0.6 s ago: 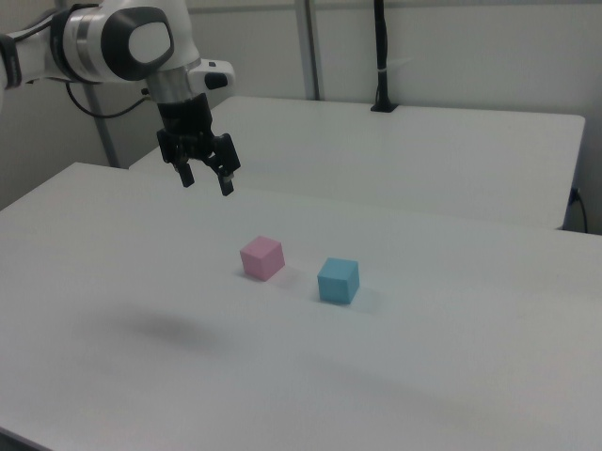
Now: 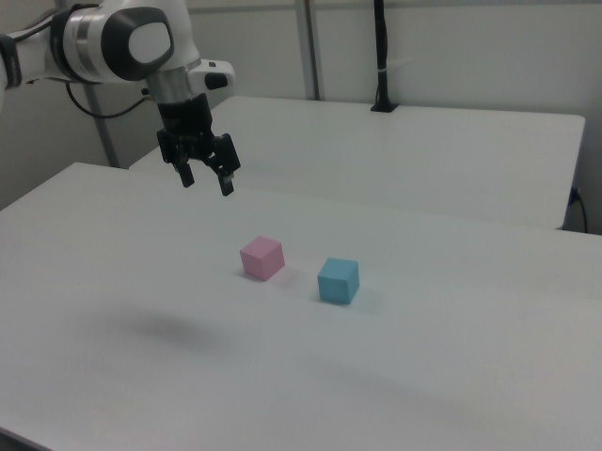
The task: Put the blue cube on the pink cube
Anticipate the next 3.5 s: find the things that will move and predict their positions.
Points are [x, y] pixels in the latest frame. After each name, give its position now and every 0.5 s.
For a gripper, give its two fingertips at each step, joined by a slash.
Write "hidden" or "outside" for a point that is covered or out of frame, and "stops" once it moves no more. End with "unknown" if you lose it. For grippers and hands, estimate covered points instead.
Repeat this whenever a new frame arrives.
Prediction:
blue cube: [339, 281] [339, 281] [339, 281] [339, 281] [331, 273] [296, 248] [258, 228] [253, 235]
gripper: [229, 193]/[193, 186] [248, 203]/[208, 198] [323, 242]/[284, 236] [356, 276]/[318, 269] [355, 278]/[326, 273] [309, 237]/[287, 234] [265, 225]/[244, 222] [272, 223]/[238, 217]

